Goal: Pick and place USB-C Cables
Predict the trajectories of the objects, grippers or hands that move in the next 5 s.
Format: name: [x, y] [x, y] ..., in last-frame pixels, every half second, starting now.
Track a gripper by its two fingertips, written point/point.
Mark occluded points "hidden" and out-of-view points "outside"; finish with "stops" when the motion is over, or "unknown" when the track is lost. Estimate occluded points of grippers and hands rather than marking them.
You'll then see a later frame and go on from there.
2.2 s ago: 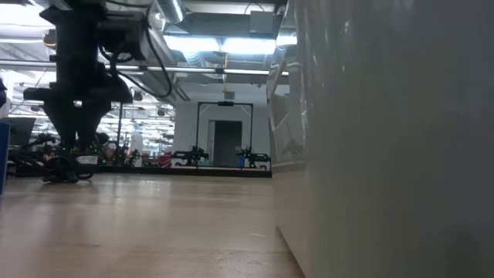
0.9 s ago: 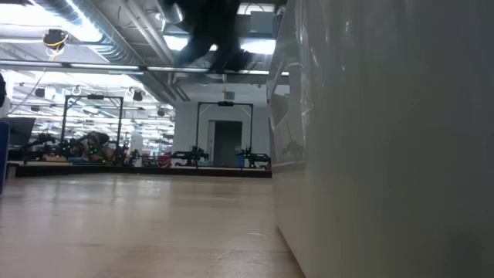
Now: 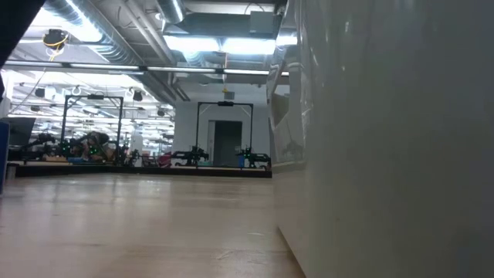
robot's left gripper: outside outside outside outside outside outside [95, 18]/[82, 7] [67, 21]/[53, 12] [71, 37]/[58, 29] [92, 55]/[81, 49] [119, 64]/[112, 60]

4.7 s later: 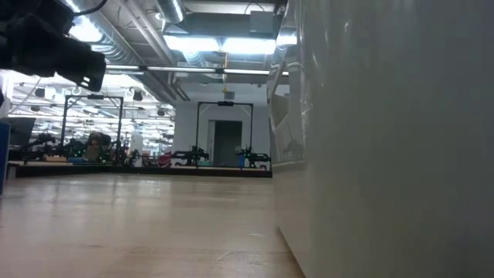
robot's left gripper: [104, 55]/[95, 50] [121, 66]/[115, 62] stops

